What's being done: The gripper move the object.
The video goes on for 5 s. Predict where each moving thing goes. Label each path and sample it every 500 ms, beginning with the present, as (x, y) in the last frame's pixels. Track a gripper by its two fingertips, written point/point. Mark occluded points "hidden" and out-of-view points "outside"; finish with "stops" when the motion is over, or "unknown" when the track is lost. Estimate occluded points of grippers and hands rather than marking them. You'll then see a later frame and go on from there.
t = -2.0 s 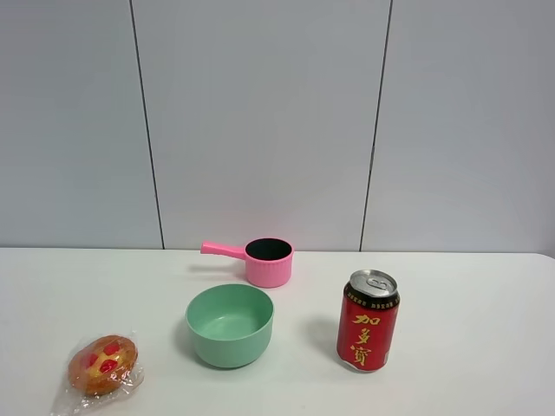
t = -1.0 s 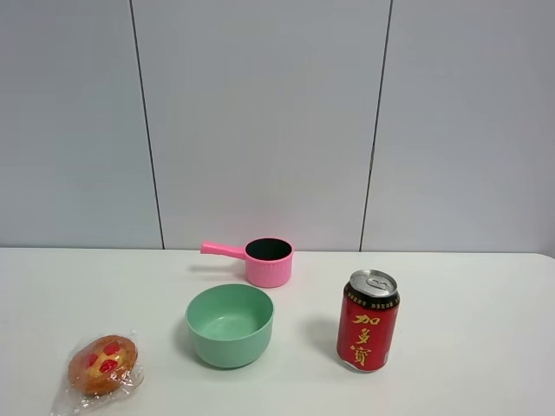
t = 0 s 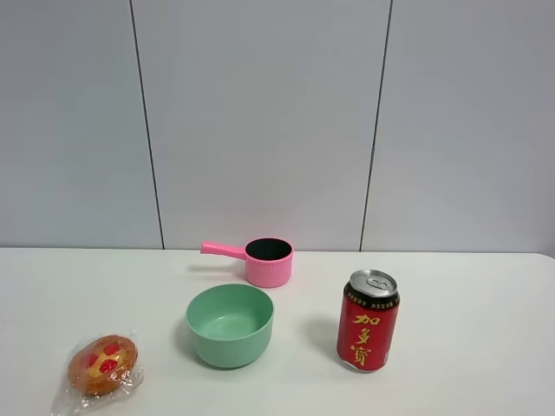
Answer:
green bowl: (230, 325) (230, 325) (230, 325) (230, 325) (230, 325) (230, 325) (230, 325) (230, 323) (244, 286) (285, 184) (342, 107)
black gripper: outside outside outside (245, 183)/(300, 166) (233, 233)/(292, 214) (227, 294)/(284, 270) (236, 323)/(275, 303) (260, 324)/(266, 319) (276, 284)/(281, 279) (316, 187)/(321, 182) (372, 112)/(377, 108)

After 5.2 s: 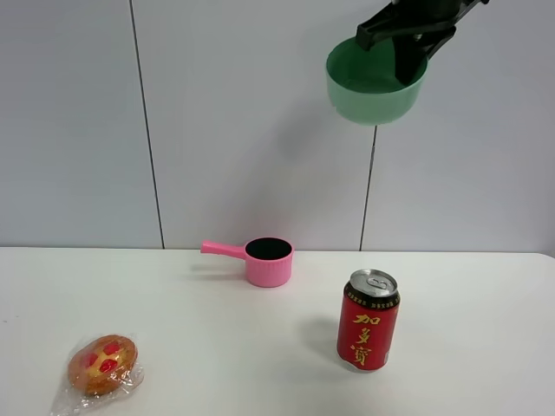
green bowl: (376, 80) (421, 142) (396, 203) (369, 254) (350, 268) stops
black gripper: (405, 85)/(410, 81) (451, 145)/(458, 141) (422, 212)/(430, 212) (392, 265)/(401, 269) (370, 270)/(387, 274) (382, 200)/(422, 201) outside outside outside outside outside

